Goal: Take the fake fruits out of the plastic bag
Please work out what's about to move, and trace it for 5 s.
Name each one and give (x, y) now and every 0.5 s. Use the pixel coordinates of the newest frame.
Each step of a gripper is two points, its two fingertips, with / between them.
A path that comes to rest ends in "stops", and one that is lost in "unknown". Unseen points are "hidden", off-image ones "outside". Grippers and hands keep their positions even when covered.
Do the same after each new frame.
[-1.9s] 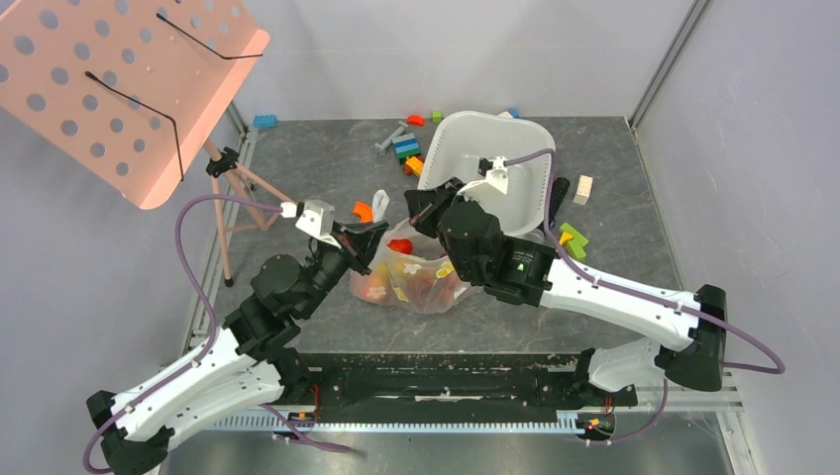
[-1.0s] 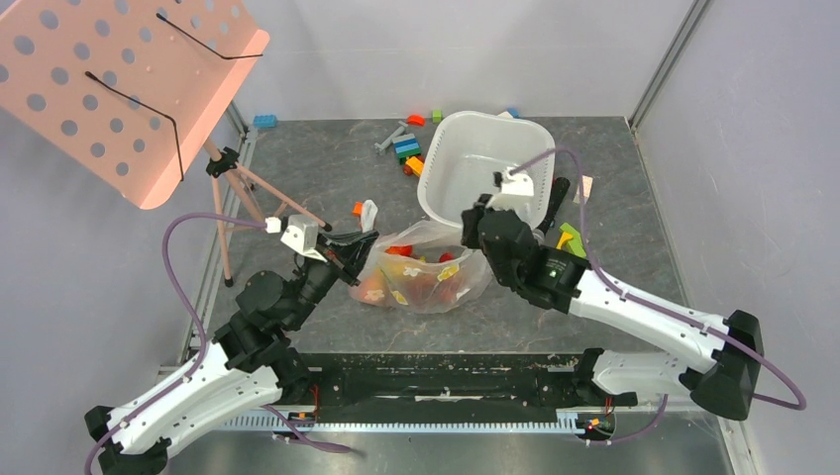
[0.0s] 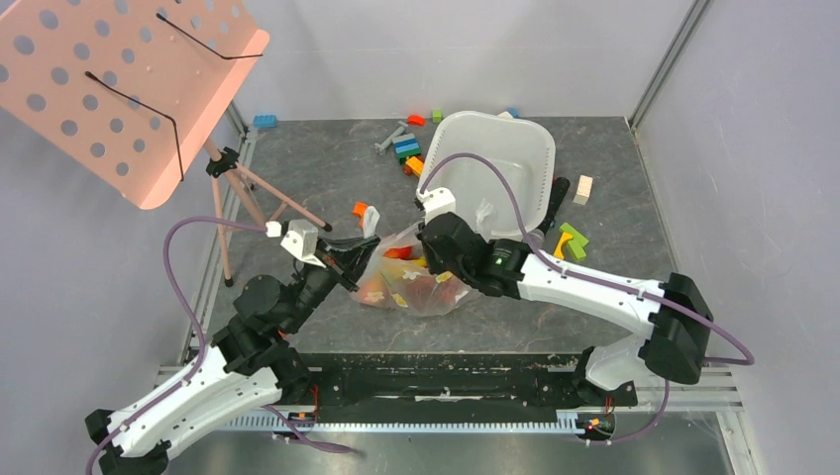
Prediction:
clear plastic bag: (417, 270) (429, 284) (439, 290) (437, 289) (440, 289) (440, 289) (439, 289) (437, 291) stops
yellow banana: (406, 265) (402, 273) (391, 269) (391, 268) hidden (388, 268) (387, 266) (385, 264) stops
robot's left gripper: (379, 235)/(379, 235) (388, 267)/(388, 267) (373, 258)/(395, 285) (406, 206)/(411, 209) (477, 270)/(477, 270) (464, 286)/(464, 286) (450, 291)/(450, 291) (411, 283)/(411, 283) (386, 279)/(386, 279) (401, 278)/(401, 278) (399, 284)/(399, 284)
robot's right gripper: (426, 249)/(427, 249) (441, 299)/(445, 296) (446, 312)/(453, 307) (447, 290)/(450, 290) (460, 287)/(460, 287) (462, 287)/(462, 287) (462, 289)/(462, 289) (473, 295)/(474, 295) (484, 295)/(485, 295) (444, 291)/(446, 290) (429, 302)/(432, 301)

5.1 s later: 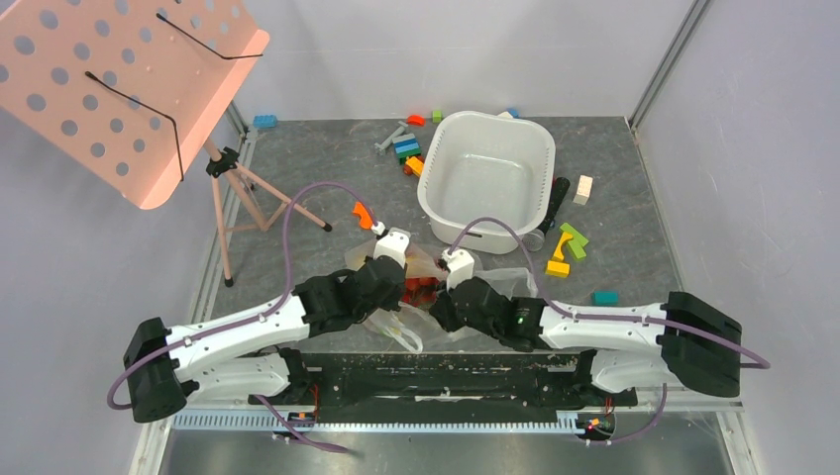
robot's left gripper: (399, 284)/(399, 284) (393, 282)/(393, 282) (402, 288)/(402, 288) (417, 319)/(417, 319) (387, 329)/(387, 329) (420, 293)/(420, 293) (419, 298)/(419, 298) (387, 331)/(387, 331) (388, 322)/(388, 322) stops
robot's right gripper: (430, 310)/(432, 309) (432, 357)/(435, 354) (427, 341)/(437, 333) (430, 314)/(445, 306) (434, 310)/(449, 303) (444, 311)/(445, 311) (447, 309)/(447, 309) (459, 308)/(461, 307) (435, 308)/(443, 304) (419, 320)/(423, 302) (422, 317)/(418, 299)

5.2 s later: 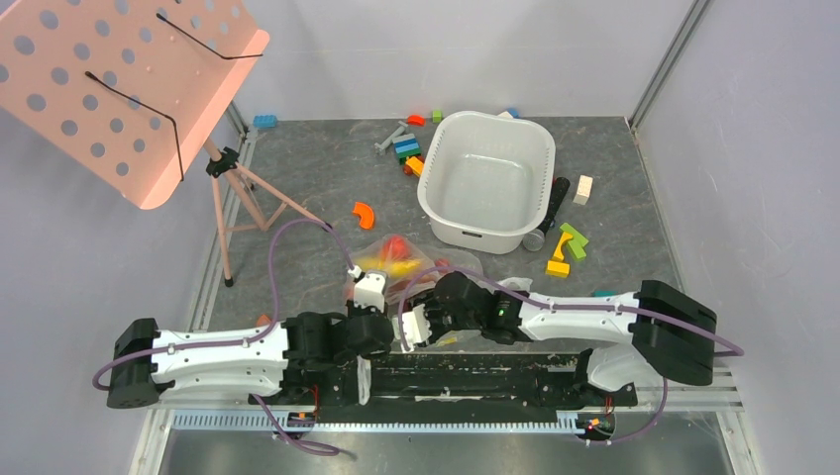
red lychee bunch: (427, 287) (427, 287) (427, 287) (425, 285) (422, 254) (418, 215) (434, 159) (476, 173) (501, 183) (499, 185) (493, 182)
robot's right gripper: (419, 319)/(414, 302) (407, 315)/(403, 298) (404, 301)/(404, 301) (403, 291)/(403, 290) (404, 280)/(404, 280) (409, 233)/(410, 232) (456, 111)/(457, 111) (508, 126)/(508, 126) (506, 154)/(508, 153) (501, 156)/(520, 153) (514, 127)/(545, 124)

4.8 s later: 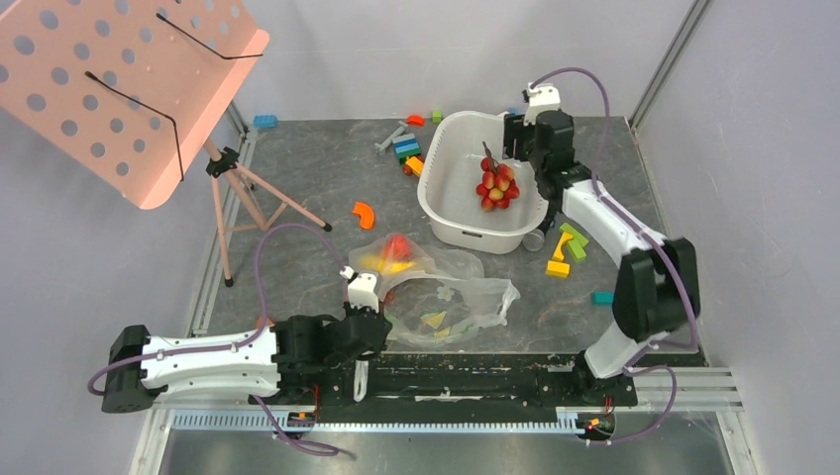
robot's left gripper: (390, 323)/(390, 323) (396, 313)/(396, 313) (392, 309)/(392, 309) (388, 308)/(388, 308) (384, 309)/(384, 309) (380, 302)/(380, 302) (377, 298)/(377, 298) (377, 293)/(377, 293) (368, 245)/(368, 245) (371, 211)/(378, 209) (371, 202)/(382, 198)
robot's right gripper: (508, 136)/(535, 133) (469, 181)/(497, 164) (439, 300)/(442, 267) (410, 320)/(409, 302) (406, 310)/(406, 302) (406, 302)/(406, 293) (401, 292)/(403, 276) (398, 280)/(402, 261) (400, 288)/(404, 268) stops

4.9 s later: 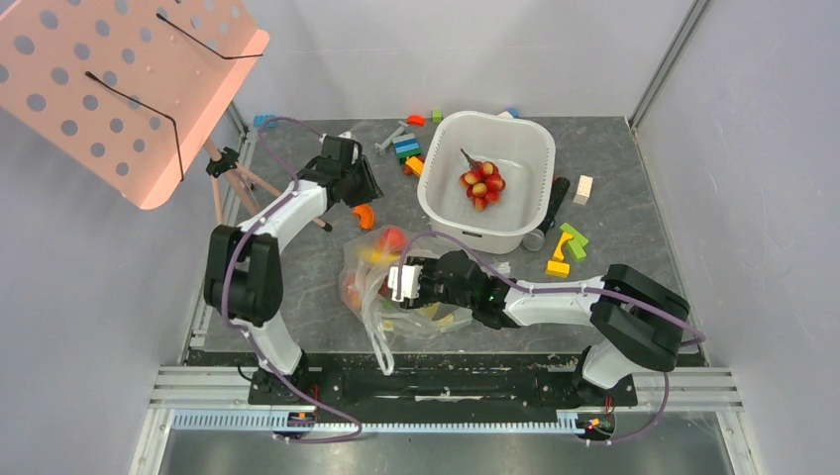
yellow banana: (391, 258) (389, 258) (389, 258) (392, 258) (395, 258) (396, 258) (396, 257) (399, 259) (402, 265) (403, 274) (405, 278)
red-orange mango: (391, 240) (391, 239) (390, 239) (394, 239) (400, 240) (403, 241) (404, 241) (408, 243) (412, 247) (416, 252) (417, 252)
dark red grape bunch: (387, 286) (387, 286) (388, 286) hidden hidden hidden (392, 279) (394, 281) (396, 286) (406, 285) hidden
robot's left gripper: (371, 198)/(382, 194) (364, 213)/(378, 207) (369, 233)/(381, 228) (380, 236)/(388, 233) (387, 236)/(395, 233) (375, 216)/(384, 214) (380, 232)/(389, 230) (392, 230)/(401, 229) (395, 237)/(404, 235) (392, 247)/(401, 245) (397, 244)/(405, 243)
robot's right gripper: (401, 287)/(404, 265) (401, 284)/(404, 260) (400, 283)/(403, 256) (388, 274)/(390, 246) (390, 264)/(391, 252) (400, 261)/(401, 251) (406, 268)/(408, 258) (413, 270)/(415, 260) (416, 292)/(417, 279) (410, 294)/(413, 274) (409, 285)/(412, 260)

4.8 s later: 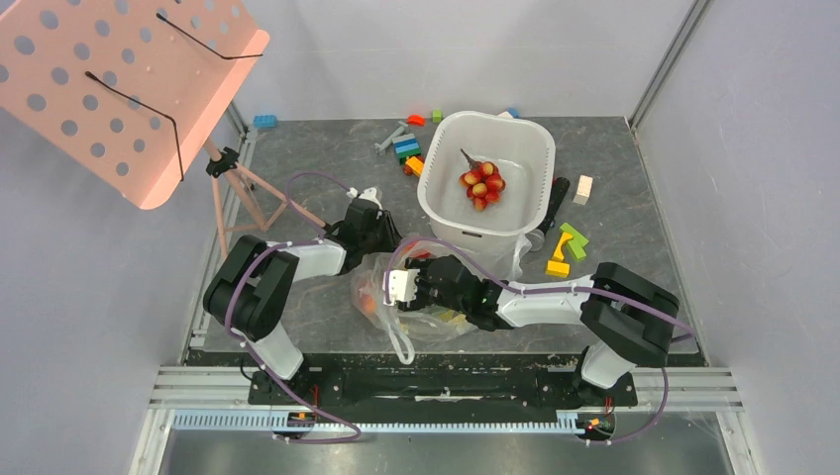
yellow banana: (404, 277) (406, 279) (421, 277) (430, 269) (420, 225) (438, 161) (465, 130) (484, 188) (491, 215) stops
red-orange mango: (417, 252) (417, 251) (417, 250) (419, 250) (420, 255) (431, 265) (442, 273) stops
robot's right gripper: (409, 285)/(412, 262) (410, 277)/(411, 261) (418, 273)/(421, 259) (427, 280)/(431, 265) (407, 240)/(415, 222) (422, 185)/(435, 171) (465, 131)/(479, 124) (471, 163)/(482, 156) (467, 173)/(488, 160) (492, 151)/(520, 140) (454, 246)/(475, 230)

